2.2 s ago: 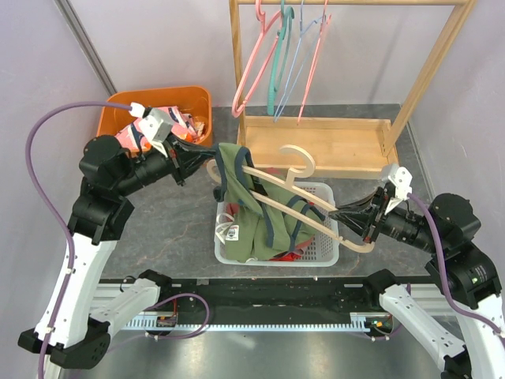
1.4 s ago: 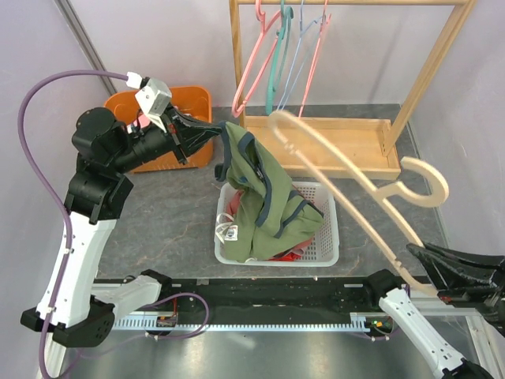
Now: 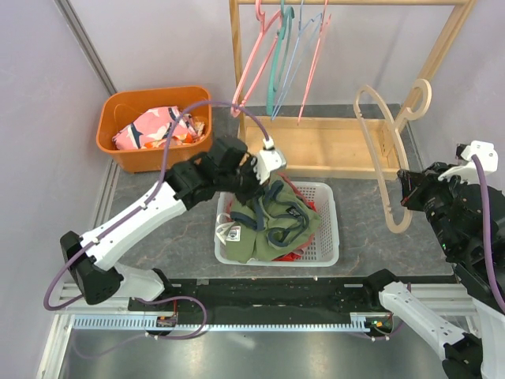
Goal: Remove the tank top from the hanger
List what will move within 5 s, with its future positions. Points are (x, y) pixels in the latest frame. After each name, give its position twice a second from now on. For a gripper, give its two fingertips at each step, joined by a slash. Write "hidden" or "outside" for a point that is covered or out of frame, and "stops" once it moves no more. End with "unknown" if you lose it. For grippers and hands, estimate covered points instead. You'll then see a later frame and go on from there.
beige hanger: (390, 154) (379, 151) (368, 142) (368, 108) (370, 70) (363, 56) (361, 55) (359, 54) (357, 54) (356, 53) (360, 51)
thick pink hanger: (256, 58) (256, 58) (256, 58) (256, 58) (256, 58) (259, 59) (264, 61) (269, 63) (277, 63) stops
teal hanger: (280, 57) (279, 57) (277, 57) (278, 57) (280, 57) (281, 58) (282, 59) (284, 60) (298, 61) (293, 60) (297, 57)
blue wire hanger: (297, 60) (297, 60) (297, 60) (298, 60) (298, 61) (299, 61) (303, 62) (306, 63) (313, 63) (310, 63) (319, 58)
pink wire hanger: (315, 61) (316, 61) (315, 61) (315, 61) (316, 62) (318, 61) (321, 61) (325, 61) (331, 62) (326, 62) (340, 56)
robot's left gripper: (264, 192)/(264, 192) (250, 226)/(250, 226) (243, 224)/(250, 246) (232, 185)/(245, 214) (215, 160)/(232, 193) (207, 156)/(226, 187) (209, 157)/(228, 186) (211, 156)/(229, 185) (215, 136)/(240, 155) (224, 127)/(250, 138) (232, 117)/(256, 123)
robot's right gripper: (403, 171)/(403, 171) (395, 165)/(395, 165) (382, 157)/(382, 157) (378, 127)/(378, 127) (387, 78)/(387, 78) (373, 61)/(373, 61) (384, 62)/(384, 62) (370, 66)/(370, 66) (362, 85)/(391, 88) (419, 97)/(453, 113) (439, 99)/(465, 121)

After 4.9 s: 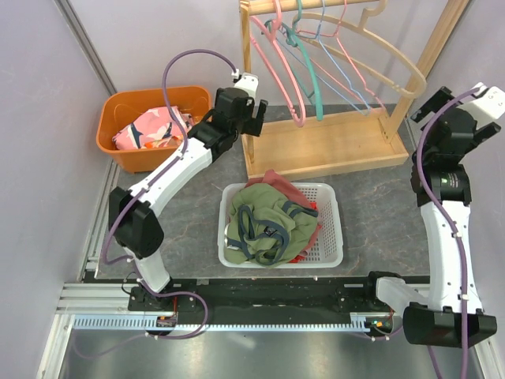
beige hanger: (361, 50) (357, 54) (354, 54) (354, 55) (348, 52) (346, 52) (346, 52) (345, 52) (345, 53) (340, 53) (330, 56)
wooden clothes rack: (345, 91) (343, 89) (342, 87) (342, 87) (341, 85) (340, 83) (340, 83) (340, 83) (340, 83) (336, 86) (325, 92)
thick pink hanger: (277, 62) (278, 58) (268, 55) (272, 55) (265, 55) (260, 51) (260, 51) (259, 50) (258, 50) (254, 52) (244, 56)
teal hanger: (296, 59) (298, 51) (289, 52) (290, 54) (287, 53) (279, 50) (282, 49) (281, 49) (279, 50) (274, 52) (263, 55)
blue wire hanger: (322, 58) (310, 56) (312, 57) (309, 59) (305, 59) (298, 55) (297, 54) (296, 53) (296, 52) (292, 53) (281, 59)
pink wire hanger: (342, 56) (335, 58) (330, 58) (323, 60) (323, 59) (319, 56) (316, 55) (315, 54) (314, 53) (309, 53) (300, 58)
robot's left gripper: (229, 114)/(256, 121) (234, 114)/(254, 117) (225, 112)/(242, 114) (229, 114)/(247, 116) (232, 113)/(250, 114) (244, 119)/(244, 119) (226, 119)/(247, 121) (231, 117)/(251, 121) (231, 92)/(250, 95) (243, 86)/(243, 86) (231, 95)/(231, 95)
robot's right gripper: (435, 106)/(465, 127) (419, 122)/(440, 142) (401, 111)/(422, 122) (405, 95)/(428, 104) (412, 90)/(428, 97) (411, 91)/(417, 92) (410, 91)/(416, 93) (409, 91)/(415, 93) (409, 91)/(415, 93) (409, 91)/(414, 93) (397, 95)/(403, 97)

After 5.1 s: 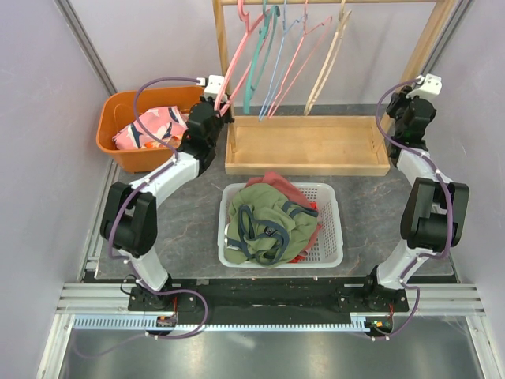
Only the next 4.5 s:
wooden clothes rack: (324, 92) (315, 96) stops
thick pink hanger: (242, 57) (238, 61) (246, 62) (229, 62) (244, 62) (239, 63) stops
teal hanger: (261, 55) (261, 60) (259, 59) (249, 59) (258, 61) stops
robot's left gripper: (229, 97)/(229, 97) (223, 104)/(223, 104) (213, 121)/(239, 127) (189, 138)/(218, 145) (186, 179)/(213, 189) (182, 188)/(208, 199) (170, 184)/(198, 193) (165, 177)/(195, 184) (166, 167)/(196, 170) (163, 174)/(189, 176)
robot's right gripper: (396, 96)/(401, 97) (391, 100)/(397, 101) (369, 114)/(392, 125) (364, 128)/(390, 139) (340, 184)/(364, 189) (345, 183)/(372, 187) (287, 185)/(313, 177) (288, 191)/(318, 185) (310, 189)/(342, 187) (332, 165)/(362, 169)

